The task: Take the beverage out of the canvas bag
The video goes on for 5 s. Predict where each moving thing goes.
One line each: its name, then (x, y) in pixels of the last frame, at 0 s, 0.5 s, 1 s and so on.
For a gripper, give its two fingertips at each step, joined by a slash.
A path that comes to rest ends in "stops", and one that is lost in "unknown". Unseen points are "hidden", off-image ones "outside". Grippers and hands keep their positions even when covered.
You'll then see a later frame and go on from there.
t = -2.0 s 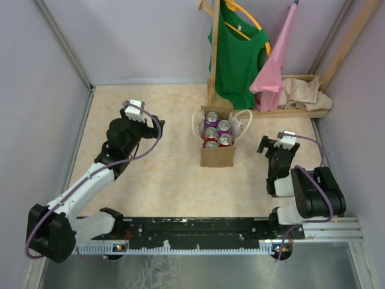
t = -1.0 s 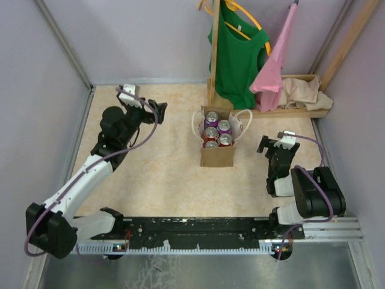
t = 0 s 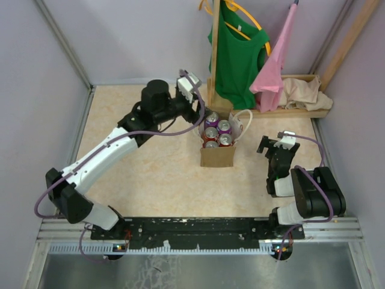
robot's left gripper: (200, 98)/(213, 112) (211, 123)/(223, 138) (204, 128)/(217, 140) (205, 137)/(219, 150) (206, 139)/(219, 150) (207, 141)/(219, 153) (208, 144)/(221, 156) (210, 147)/(220, 157) (211, 147)/(220, 156) (209, 145)/(222, 158) (209, 148)/(220, 160)

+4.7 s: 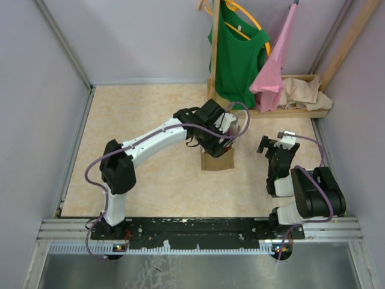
robot's left gripper: (209, 146)/(221, 158) (211, 147)/(222, 160) (213, 145)/(221, 154) (221, 133)/(222, 134) (215, 151)/(215, 151) (210, 151)/(213, 154) (217, 134)/(221, 138) (221, 129)/(231, 144) (222, 135)/(230, 147) (221, 141)/(229, 152) (222, 140)/(230, 151)

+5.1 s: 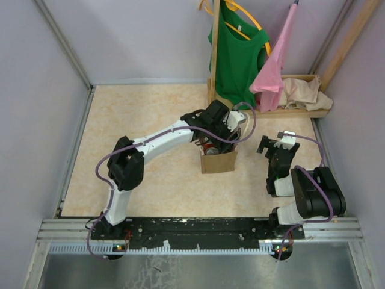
red soda can: hidden hidden hidden hidden (223, 137) (216, 126) (200, 108) (180, 95) (171, 113) (164, 122) (170, 131)
robot's left gripper: (223, 140)/(231, 151) (222, 140)/(230, 151) (221, 141)/(229, 151) (221, 134)/(229, 145) (222, 123)/(230, 134) (217, 110)/(227, 121) (207, 95)/(219, 105) (173, 80)/(187, 86) (159, 108)/(173, 110) (157, 112)/(169, 113) (163, 121)/(175, 122)

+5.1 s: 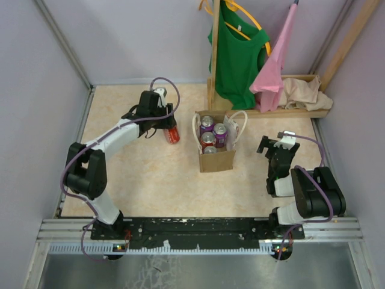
robot's left gripper: (164, 123)/(175, 123) (163, 126)/(180, 127) (166, 100)/(185, 105) (209, 100)/(225, 111) (210, 128)/(226, 135) (209, 141)/(225, 146) (207, 149)/(221, 151) (203, 148)/(224, 150) (200, 149)/(222, 151) (202, 153)/(223, 155) (203, 155)/(222, 157)

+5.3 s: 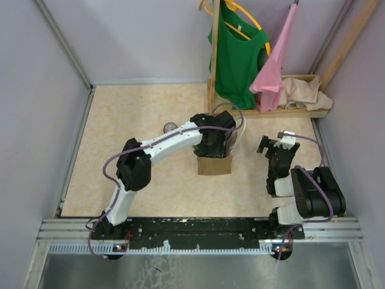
purple soda can: hidden hidden (215, 152) (216, 149) hidden (141, 115) (144, 121) (148, 127) (149, 134) stops
robot's left gripper: (204, 159)/(218, 161) (205, 158)/(219, 161) (209, 151)/(223, 156) (209, 136)/(224, 143) (184, 90)/(201, 96) (130, 91)/(147, 91) (135, 121)/(150, 120) (140, 125)/(154, 124) (141, 134)/(155, 132) (138, 135)/(156, 132) (136, 128)/(156, 124)

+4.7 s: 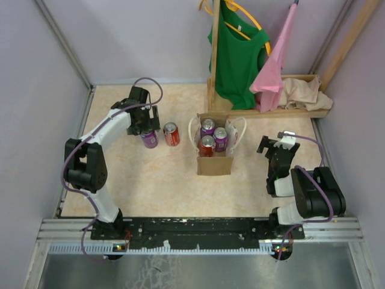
red soda can: (207, 147) (207, 147) (207, 147) (207, 147) (207, 147) (207, 147) (207, 147) (207, 147) (207, 147) (205, 141) (210, 127)
robot's left gripper: (137, 134)/(156, 130) (136, 113)/(155, 110) (186, 96)/(206, 104) (210, 123)/(225, 135) (197, 128)/(213, 138) (197, 132)/(213, 140) (199, 136)/(215, 145) (201, 140)/(214, 147) (202, 140)/(214, 146) (199, 135)/(212, 142) (203, 118)/(216, 127)

